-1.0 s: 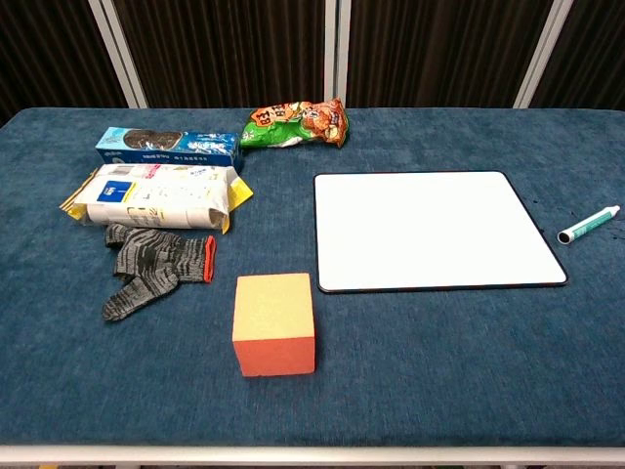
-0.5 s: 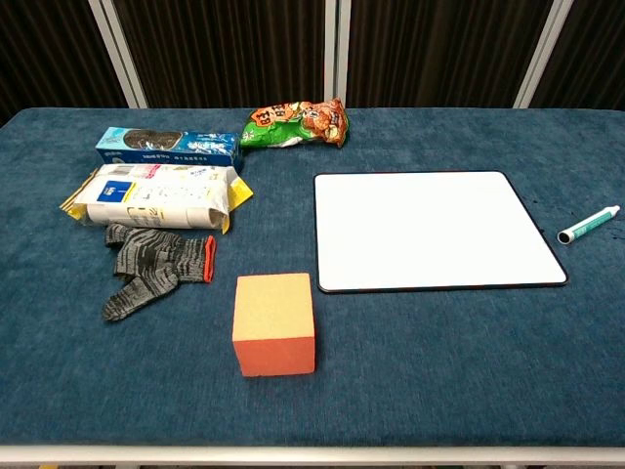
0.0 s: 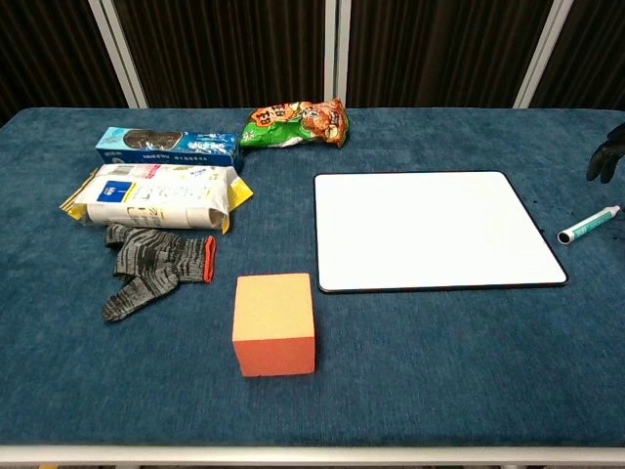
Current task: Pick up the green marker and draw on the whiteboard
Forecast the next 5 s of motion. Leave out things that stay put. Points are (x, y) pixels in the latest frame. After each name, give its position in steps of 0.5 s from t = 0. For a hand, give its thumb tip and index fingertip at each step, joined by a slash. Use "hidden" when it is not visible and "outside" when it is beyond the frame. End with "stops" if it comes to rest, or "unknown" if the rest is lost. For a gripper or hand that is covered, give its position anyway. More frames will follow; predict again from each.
green and white marker: (589, 225) (589, 225) (589, 225) (588, 217) (552, 182) (468, 151) (413, 160) (400, 170) (395, 179) (387, 189) (386, 201)
black and silver robot hand: (623, 209)/(590, 178) (588, 239)/(571, 221) (584, 238)/(572, 224) (578, 227)/(569, 216) (546, 184)/(540, 171) (471, 141)/(472, 128) (417, 146)/(421, 137) (402, 157)/(405, 147) (395, 167)/(397, 157) (386, 176)/(387, 165) (382, 191)/(379, 179)

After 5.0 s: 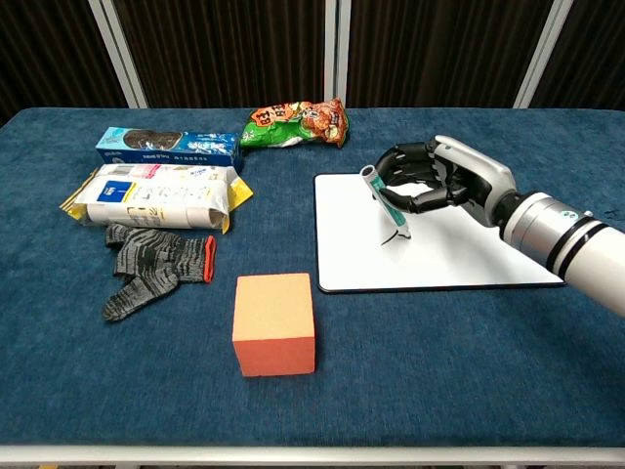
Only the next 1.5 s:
green and white marker: (386, 201) (458, 161) (550, 199) (582, 222)
black and silver robot hand: (382, 191)/(379, 179) (454, 154)/(449, 142) (536, 209)/(526, 198) (575, 231)/(564, 221)

